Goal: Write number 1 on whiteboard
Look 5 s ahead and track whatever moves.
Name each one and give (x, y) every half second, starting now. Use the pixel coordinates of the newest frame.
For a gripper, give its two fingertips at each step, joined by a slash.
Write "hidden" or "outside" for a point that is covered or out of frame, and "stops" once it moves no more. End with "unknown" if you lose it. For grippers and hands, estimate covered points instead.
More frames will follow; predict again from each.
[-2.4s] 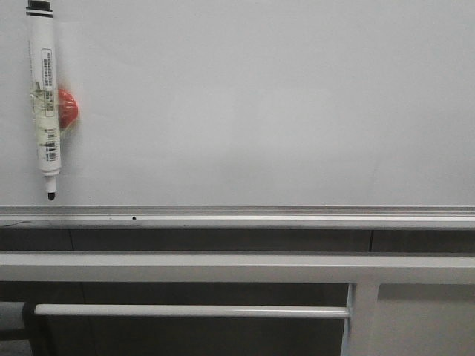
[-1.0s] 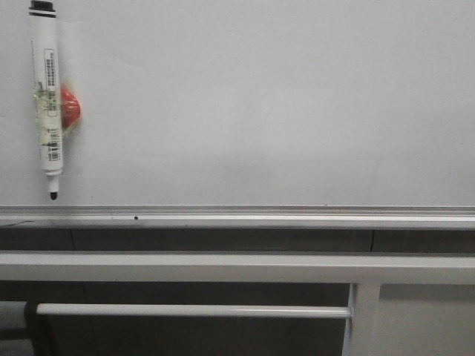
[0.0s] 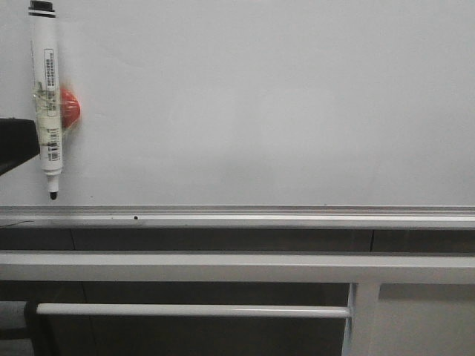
white marker with taped red magnet: (47, 99) (47, 99) (47, 99) (47, 99) (45, 101) (18, 64) (0, 31) hidden hidden (0, 99) (6, 190)
left black gripper: (37, 136)/(19, 133) (55, 147)/(34, 144) (74, 158)/(49, 154) (92, 168)/(65, 164) (75, 168)/(59, 164) (37, 131)/(27, 128) (7, 104)/(3, 102) outside outside outside outside

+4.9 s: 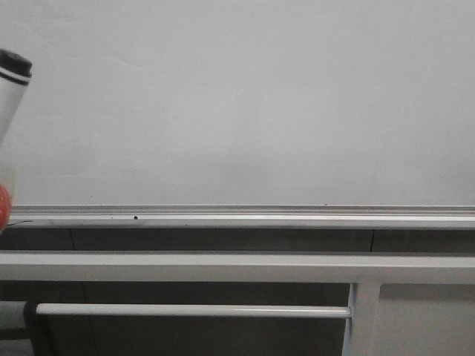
white marker with taped red magnet: (0, 182) (30, 222) (59, 225) (77, 177) (135, 202) (174, 186) (195, 162) (209, 161) (208, 166) (209, 154) (234, 106)
left black gripper: outside outside (6, 279)/(0, 256) (26, 231)/(23, 194) (76, 252)/(80, 210) (113, 241)/(118, 196) (136, 217)/(140, 175) (144, 216)/(148, 172) (146, 218)/(151, 167) (149, 224)/(157, 125) (56, 219)/(79, 97)
right black gripper: outside outside outside (472, 129)/(474, 130) (379, 116)/(394, 113) (296, 118)/(315, 133) (250, 100)/(280, 126) (235, 99)/(267, 124) (248, 113)/(267, 122) (246, 99)/(267, 109) (273, 51)/(295, 61)

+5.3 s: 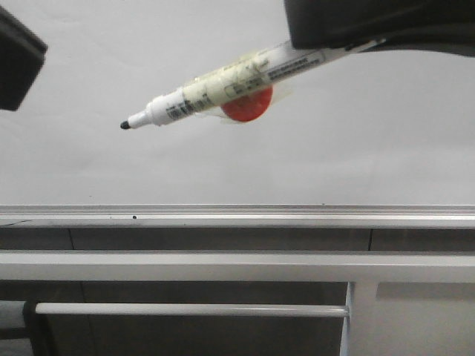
white marker with taped red magnet: (249, 77) (318, 88) (380, 109) (396, 98) (405, 53) (362, 89) (361, 68) (370, 37) (370, 25) (365, 37) (360, 51)
right black gripper: (289, 22)/(312, 32) (399, 32)/(414, 47) (472, 59)/(474, 75) (474, 59)/(474, 72) (474, 17)/(474, 30) (425, 52)/(438, 62) (414, 30)/(429, 40) (416, 4)/(430, 11) (415, 0)/(428, 2) (407, 0)/(421, 7) (399, 14)/(412, 22)

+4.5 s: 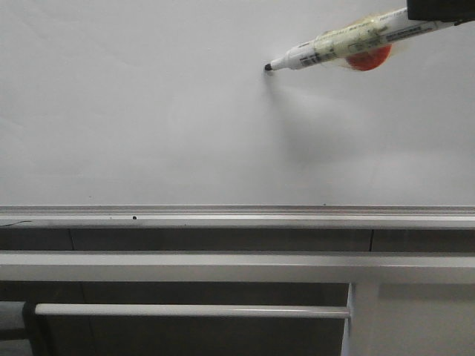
white marker with taped red magnet: (365, 37) (360, 51) (345, 98) (342, 134) (342, 137) (295, 163) (254, 209) (246, 222) (233, 192) (228, 185) (223, 183)
left black gripper: outside outside outside outside outside outside (50, 263)/(58, 224) (59, 235)/(64, 152) (148, 237)/(145, 148) (191, 237)/(185, 154) (188, 229)/(189, 177)
right black gripper: (407, 0)/(421, 7) (399, 14)/(412, 22) (375, 67)/(388, 73) (378, 102)/(393, 109) (396, 100)/(411, 108) (345, 123)/(362, 131) (289, 172)/(306, 178) (279, 182)/(296, 189) (268, 148)/(285, 155) (263, 139)/(280, 146) (258, 135)/(276, 143)

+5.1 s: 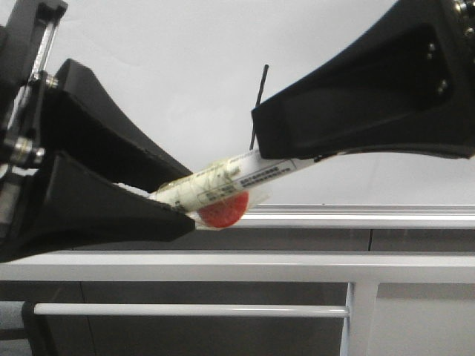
white marker with taped red magnet: (222, 182) (221, 184) (216, 188) (199, 175) (156, 117) (48, 52) (64, 75) (104, 128) (60, 69) (49, 55) (56, 60)
left black gripper: (186, 227)/(189, 182) (184, 225)/(186, 183) (180, 225)/(183, 185) (164, 220)/(165, 179) (129, 186)/(120, 146) (52, 114)/(39, 100) (76, 133)/(59, 121) (112, 181)/(88, 165) (62, 149)/(59, 115) (42, 160)/(66, 105) (49, 161)/(73, 109)
right black gripper: (257, 134)/(275, 142) (256, 133)/(277, 140) (251, 128)/(278, 136) (271, 11)/(311, 33) outside outside outside outside outside outside outside

